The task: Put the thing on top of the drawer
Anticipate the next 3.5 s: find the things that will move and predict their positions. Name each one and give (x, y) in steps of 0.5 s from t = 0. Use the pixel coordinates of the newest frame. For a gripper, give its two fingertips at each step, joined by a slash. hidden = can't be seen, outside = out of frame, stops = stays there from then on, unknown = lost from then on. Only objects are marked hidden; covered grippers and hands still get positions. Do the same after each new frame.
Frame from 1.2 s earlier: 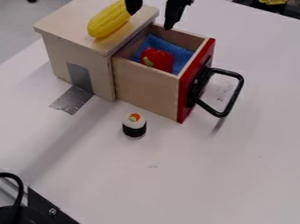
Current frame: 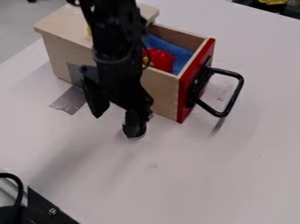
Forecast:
toy sushi roll: (135, 125) (135, 125) (127, 106) (117, 82) (108, 58) (57, 11) (52, 12) (56, 22)
black robot gripper: (97, 117)/(132, 137) (113, 117)/(146, 133) (111, 99)/(141, 113) (104, 77)/(130, 89) (97, 55)/(120, 65) (49, 12)/(68, 16) (42, 14)/(63, 17) (46, 23)/(67, 28)

